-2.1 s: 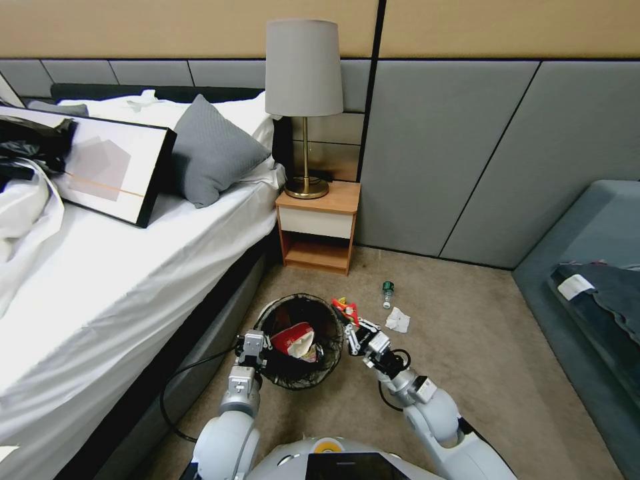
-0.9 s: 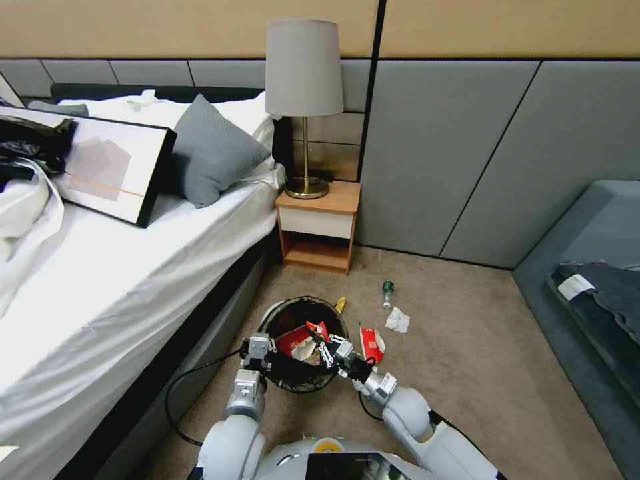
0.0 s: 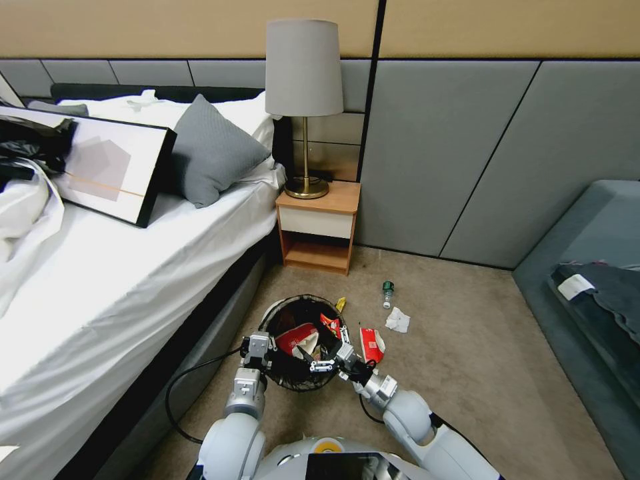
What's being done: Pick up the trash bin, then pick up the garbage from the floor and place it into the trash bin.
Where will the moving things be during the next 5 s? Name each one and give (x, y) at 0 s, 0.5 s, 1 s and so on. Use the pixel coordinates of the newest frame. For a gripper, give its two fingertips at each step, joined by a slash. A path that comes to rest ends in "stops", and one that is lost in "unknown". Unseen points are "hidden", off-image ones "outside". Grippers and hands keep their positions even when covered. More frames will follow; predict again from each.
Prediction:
red snack wrapper: (331, 325) (333, 319) (340, 322) (339, 329) (331, 341) (330, 344) (330, 345) (328, 345) (324, 346) stops
robot's right gripper: (321, 321)/(297, 348) (323, 314)/(299, 344) (334, 313)/(311, 342) (329, 328)/(315, 362) (325, 333)/(315, 368) (327, 334)/(321, 368) (329, 330)/(324, 365) (330, 311)/(312, 346) (358, 304)/(327, 333) (392, 307)/(351, 325) (410, 311)/(368, 323)

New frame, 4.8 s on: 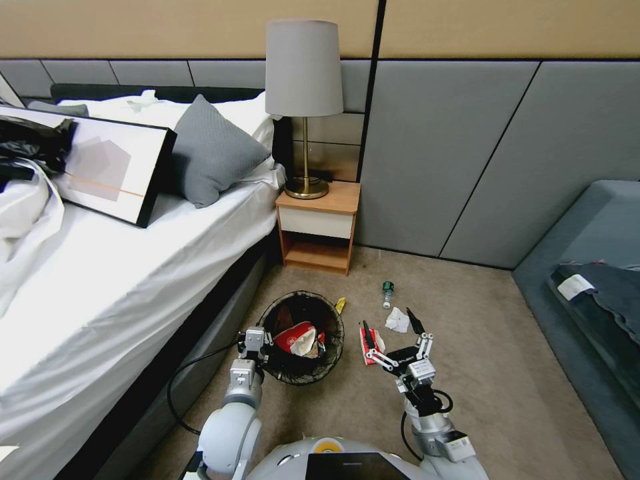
robot's right gripper: (405, 311)/(363, 324) (419, 304)/(378, 313) (419, 273)/(386, 276) (385, 300)/(360, 302) (375, 317)/(351, 320) (382, 323)/(359, 326) (389, 332)/(365, 334) (386, 340)/(364, 342) (381, 342)/(367, 344) (378, 341)/(375, 341) (377, 339)/(377, 339)

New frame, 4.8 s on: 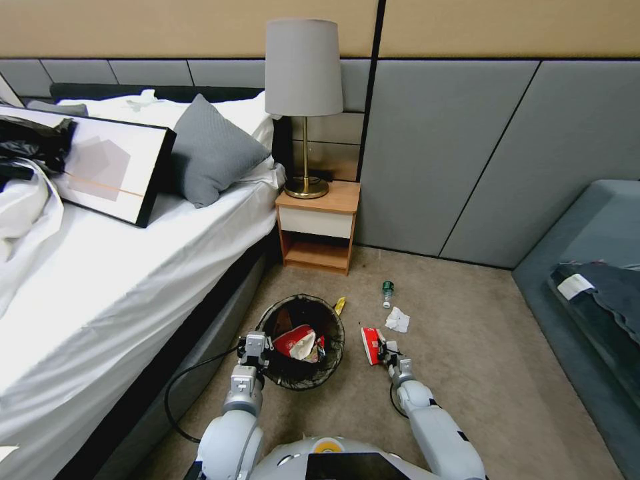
crushed red paper cup: (373, 345) (365, 317) (357, 288) (327, 286) (307, 313) (303, 327) (301, 336) (297, 345) stops
robot's right gripper: (377, 340)/(377, 340) (379, 332)/(379, 332) (373, 283)/(373, 283) (330, 283)/(330, 283) (313, 307)/(313, 307) (313, 315)/(312, 316) (309, 327)/(305, 331) (317, 323)/(298, 341) (326, 316)/(298, 341) (387, 283)/(347, 293) (424, 313)/(382, 315)

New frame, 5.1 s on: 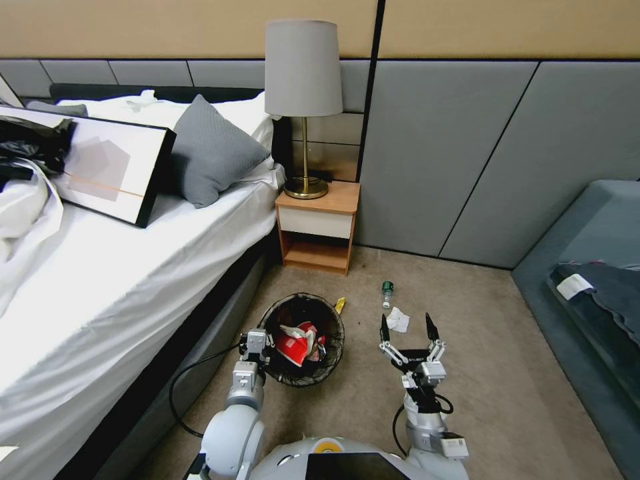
crumpled white tissue: (398, 320) (398, 320) (400, 325) (402, 334) stops
robot's right gripper: (424, 318)/(382, 320) (425, 319)/(384, 321) (426, 318)/(386, 320) (430, 317)/(390, 319) (441, 302)/(398, 306) (446, 272)/(407, 272) (427, 309)/(399, 306) (418, 331)/(393, 328) (414, 334)/(389, 331) (410, 337)/(387, 334) (406, 344)/(389, 342)

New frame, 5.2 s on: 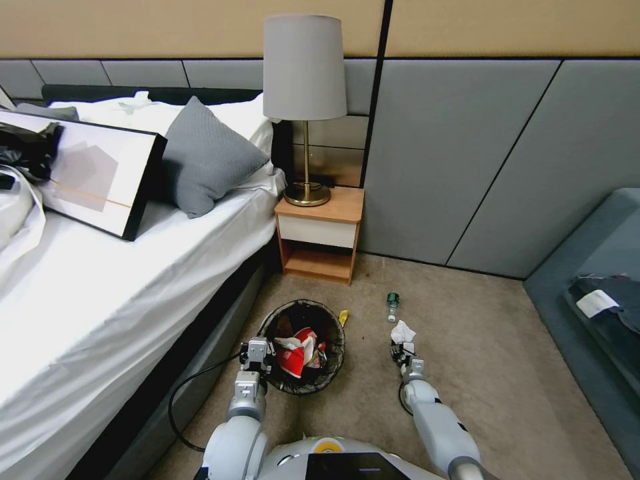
crumpled white tissue: (403, 334) (403, 325) (402, 317) (394, 306) (353, 284) (338, 302) (322, 319) (313, 330) (313, 338) stops
robot's right gripper: (403, 343)/(392, 342) (400, 341)/(400, 341) (400, 337)/(400, 337) (400, 312)/(399, 312) (352, 298)/(352, 298) (310, 339)/(310, 339) (312, 344)/(311, 344) (322, 336)/(314, 343) (332, 331)/(311, 350) (337, 330)/(312, 354) (345, 317)/(317, 340)

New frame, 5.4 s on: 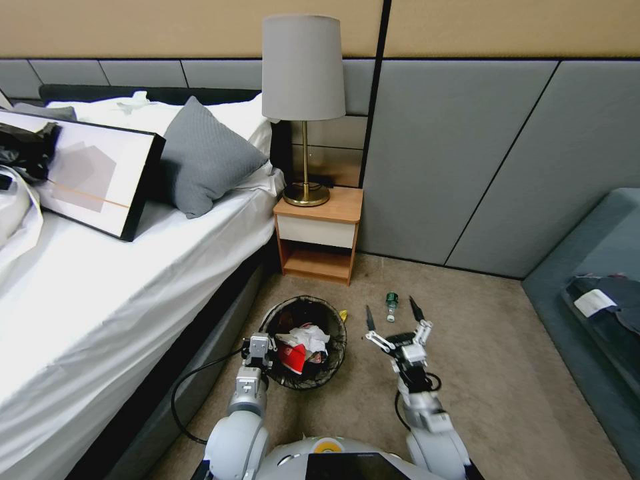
robot's right gripper: (397, 294)/(357, 305) (429, 323)/(386, 326) (437, 327)/(394, 327) (438, 327)/(396, 326) (438, 324)/(395, 326) (438, 318)/(395, 321) (444, 269)/(403, 270) (433, 263)/(402, 261) (417, 276)/(392, 274) (405, 287)/(382, 286) (401, 299)/(380, 299)

